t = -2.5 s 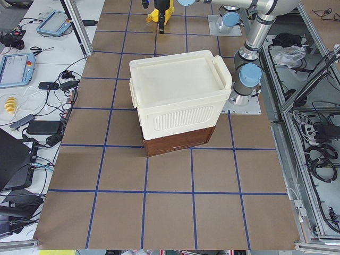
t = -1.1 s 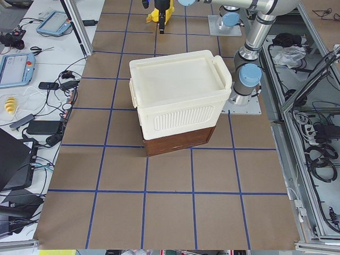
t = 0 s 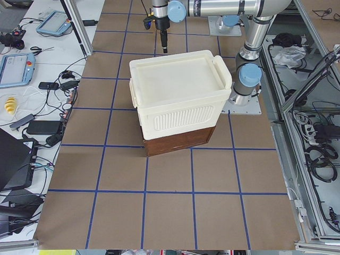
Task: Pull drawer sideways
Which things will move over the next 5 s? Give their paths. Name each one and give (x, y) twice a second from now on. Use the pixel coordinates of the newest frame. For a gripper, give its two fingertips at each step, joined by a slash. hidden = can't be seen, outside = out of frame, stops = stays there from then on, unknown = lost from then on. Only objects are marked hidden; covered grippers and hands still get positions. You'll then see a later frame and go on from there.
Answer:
black robot gripper: (165, 53)/(165, 52) (167, 63)/(167, 62) (167, 73)/(167, 71) (167, 81)/(167, 79) (166, 85)/(166, 83) (166, 88)/(166, 86) (165, 90)/(165, 88) (165, 89)/(165, 87) (165, 89)/(165, 87) (164, 87)/(164, 85) (164, 82)/(164, 80)

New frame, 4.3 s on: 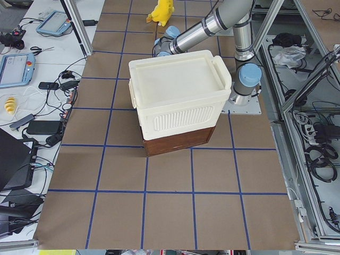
black robot gripper: (165, 89)/(165, 87) (164, 84)/(164, 82) (163, 79)/(163, 77) (163, 74)/(163, 73) (163, 72)/(163, 70) (163, 70)/(163, 69) (164, 69)/(164, 67) (164, 68)/(164, 66) (165, 67)/(165, 66) stops

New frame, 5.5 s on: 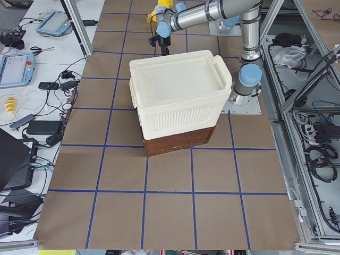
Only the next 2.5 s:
black robot gripper: (166, 63)/(166, 62) (166, 49)/(168, 46) (166, 39)/(169, 35) (164, 37)/(166, 33) (164, 38)/(164, 35) (163, 38)/(163, 37)

